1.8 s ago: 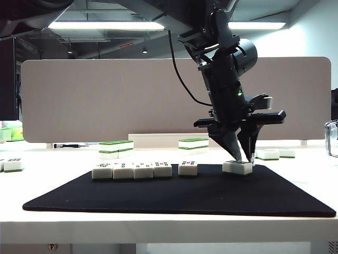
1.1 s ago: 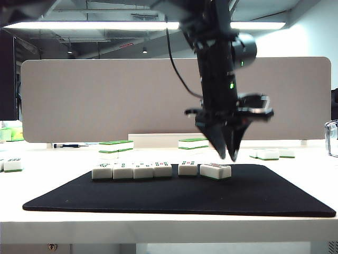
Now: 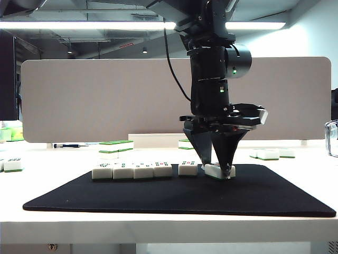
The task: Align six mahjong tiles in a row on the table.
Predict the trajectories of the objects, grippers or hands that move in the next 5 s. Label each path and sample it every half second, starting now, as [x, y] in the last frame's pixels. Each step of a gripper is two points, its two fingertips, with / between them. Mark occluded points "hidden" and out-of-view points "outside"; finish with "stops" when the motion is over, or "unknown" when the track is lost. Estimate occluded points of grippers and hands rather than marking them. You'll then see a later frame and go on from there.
white and green mahjong tile: [220, 171] [201, 168] [198, 169] stops
white and green mahjong tile: [187, 169] [182, 169] [180, 169] stops
robot's left gripper: [210, 168]/[224, 174] [192, 164]/[198, 170] [187, 163]/[195, 170] [153, 110]/[157, 111] [98, 130]/[103, 131] [97, 154]/[100, 155] [98, 163]/[101, 163] [95, 167]/[98, 167] [70, 119]/[74, 119] [59, 69]/[64, 69] [47, 31]/[52, 31]

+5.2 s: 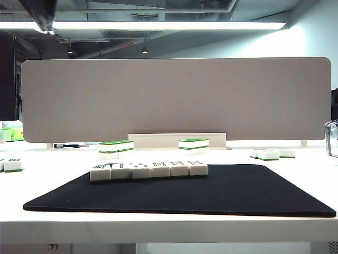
robot's left gripper: [40, 31]/[45, 31] [36, 15]/[42, 16] outside outside outside outside outside outside stops

